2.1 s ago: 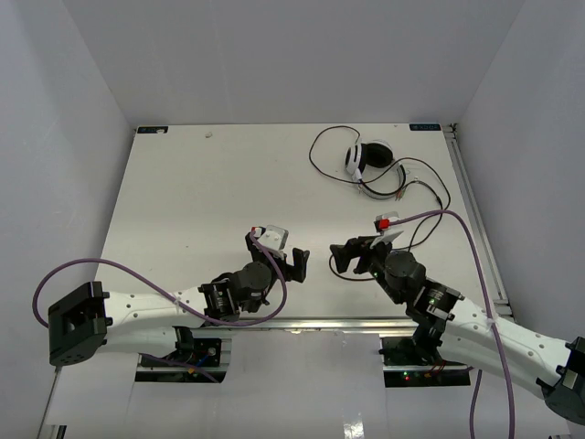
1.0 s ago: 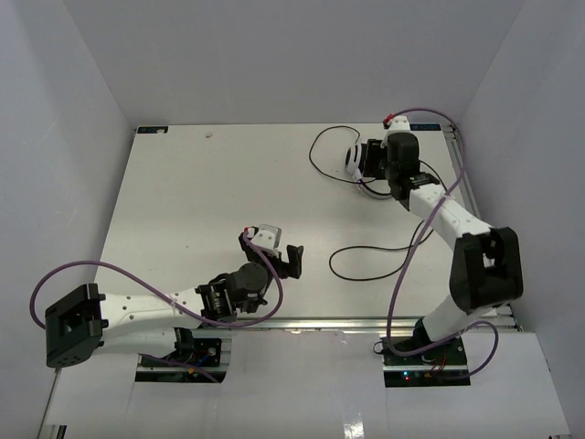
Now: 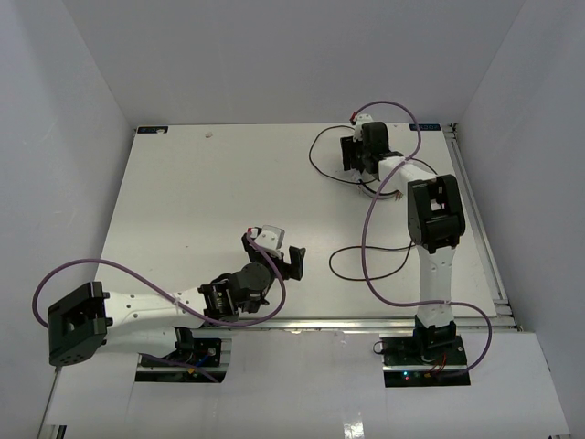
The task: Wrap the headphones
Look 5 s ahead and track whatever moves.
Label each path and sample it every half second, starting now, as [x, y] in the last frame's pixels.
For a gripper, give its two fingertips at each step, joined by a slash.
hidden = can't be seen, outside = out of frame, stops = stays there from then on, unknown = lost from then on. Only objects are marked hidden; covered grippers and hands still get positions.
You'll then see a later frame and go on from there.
white and black wired headphones: [375, 168] [365, 172] [358, 151] [348, 180] [330, 234] [324, 247] [323, 249] [324, 247] [324, 240] [315, 234] [306, 226]
robot's left gripper: [274, 239]/[304, 249] [270, 237]/[299, 245] [264, 236]/[293, 243] [272, 218]/[302, 225] [295, 160]/[335, 176] [308, 195]/[337, 218] [315, 207]/[331, 224] [321, 217]/[326, 223] [314, 207]/[319, 211] [297, 202]/[303, 205] [280, 195]/[287, 197]
robot's right gripper: [344, 162]/[360, 158] [336, 174]/[345, 169] [332, 162]/[339, 153] [326, 207]/[331, 195] [317, 269]/[317, 253] [313, 285]/[312, 268] [314, 287]/[313, 271] [317, 287]/[317, 271] [319, 269]/[329, 244] [322, 260]/[337, 231] [341, 209]/[369, 197]

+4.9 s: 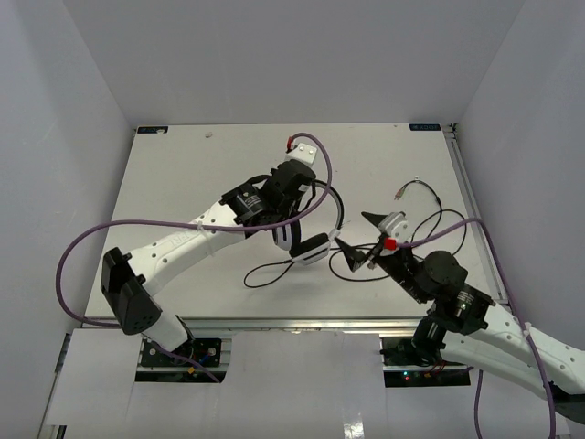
white and black wired headphones: [307, 227] [302, 223] [295, 224] [295, 223] [296, 222] [298, 225] [297, 229] [308, 233] [311, 244] [315, 254] [316, 254]
robot's left gripper: [285, 196]/[292, 198] [272, 195]/[279, 196] [265, 199]/[272, 200] [265, 197]/[272, 198] [265, 198]/[272, 198] [263, 201]/[285, 203] [260, 191]/[290, 202] [262, 217]/[292, 230] [261, 209]/[291, 222] [281, 194]/[304, 211] [285, 204]/[301, 218]
robot's right gripper: [334, 236]/[359, 213] [343, 185]/[367, 184] [329, 195]/[350, 196] [315, 198]/[338, 199] [309, 211]/[326, 211] [318, 209]/[323, 209] [316, 212]/[321, 211] [325, 213]/[330, 212] [327, 211]/[333, 210] [327, 230]/[332, 228] [328, 229]/[333, 227]

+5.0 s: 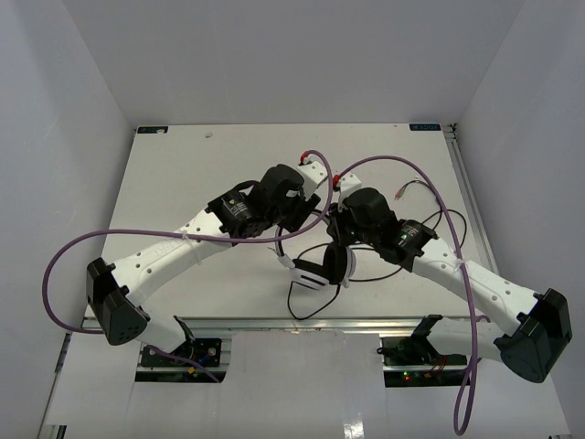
white and black wired headphones: [316, 254] [315, 256] [317, 255] [316, 254] [315, 255] [314, 256] [316, 257] [318, 247] [289, 187] [271, 180] [272, 186]
robot's left gripper: [285, 202]/[302, 217] [290, 221]/[292, 222] [285, 217]/[297, 228] [287, 216]/[296, 223] [285, 209]/[298, 218] [289, 210]/[298, 216] [290, 214]/[297, 220] [290, 222]/[290, 222] [245, 174]/[245, 174] [221, 172]/[221, 172] [225, 178]/[225, 178]
robot's right gripper: [328, 229]/[333, 227] [328, 230]/[333, 228] [327, 229]/[331, 227] [325, 228]/[330, 226] [324, 229]/[329, 226] [323, 230]/[327, 228] [324, 232]/[328, 229] [316, 228]/[335, 218] [329, 220]/[352, 203] [310, 235]/[327, 213] [300, 242]/[307, 228]

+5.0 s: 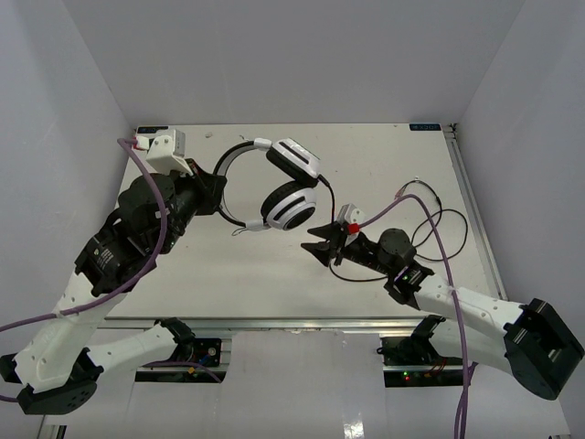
white and black wired headphones: [272, 186] [271, 185] [288, 218] [297, 242] [304, 265] [296, 247] [292, 244] [277, 241] [272, 237] [275, 240] [278, 240]
robot's left gripper: [225, 177]/[225, 177] [224, 177]/[224, 177] [241, 189]/[241, 189] [277, 230]/[277, 230] [277, 235]/[277, 235] [257, 225]/[257, 225] [254, 222]/[254, 222] [238, 221]/[238, 221] stops
robot's right gripper: [301, 244]/[307, 231] [304, 255]/[307, 248] [304, 252]/[304, 252] [291, 231]/[291, 231] [311, 184]/[311, 184] [322, 211]/[322, 211] [308, 219]/[308, 219] [292, 220]/[293, 219] [292, 227]/[292, 227] [310, 205]/[310, 205] [319, 198]/[319, 198]

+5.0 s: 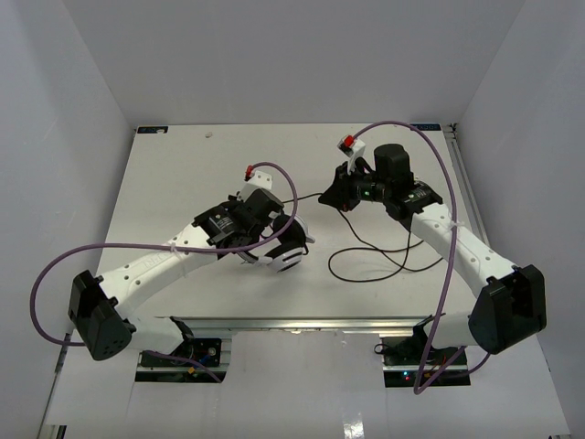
white and black wired headphones: [278, 240] [282, 243] [285, 244] [282, 240] [287, 231] [291, 227] [290, 220] [290, 207] [290, 210] [293, 223] [305, 258]
robot's left gripper: [235, 221]/[235, 221] [240, 221]/[240, 221] [244, 221]/[244, 221] [244, 219]/[244, 219] [248, 215]/[248, 215] [252, 215]/[252, 215] [248, 214]/[248, 214] [242, 204]/[242, 204] [243, 207]/[243, 207] [248, 212]/[248, 212] [273, 229]/[273, 229]
robot's right gripper: [319, 198]/[319, 198] [322, 200]/[322, 200] [324, 197]/[324, 197] [320, 199]/[320, 199] [297, 235]/[297, 235] [297, 253]/[297, 253] [290, 257]/[290, 256] [290, 270]/[293, 266] [291, 276]/[295, 271] [289, 278]/[293, 273] [319, 233]/[319, 233]

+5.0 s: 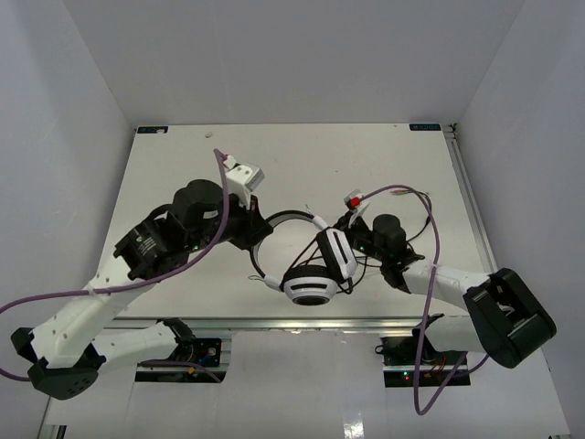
white and black wired headphones: [305, 259] [303, 251] [297, 234] [293, 229] [292, 219] [293, 205] [292, 202] [298, 218] [303, 262] [296, 254] [296, 242]
robot's left gripper: [273, 229]/[273, 229] [268, 224]/[268, 224] [256, 210]/[256, 210] [252, 213]/[252, 213] [252, 212]/[252, 212] [246, 201]/[246, 201] [243, 201]/[243, 201] [253, 208]/[253, 208] [272, 236]/[272, 236] [257, 223]/[257, 223] [252, 215]/[252, 215]
robot's right gripper: [319, 233]/[319, 233] [331, 198]/[331, 198] [325, 217]/[325, 217] [299, 235]/[299, 235] [295, 272]/[296, 270] [293, 281]/[294, 279] [291, 286]/[292, 284] [291, 287]/[292, 285] [312, 211]/[312, 211] [332, 197]/[332, 197] [338, 221]/[338, 221]

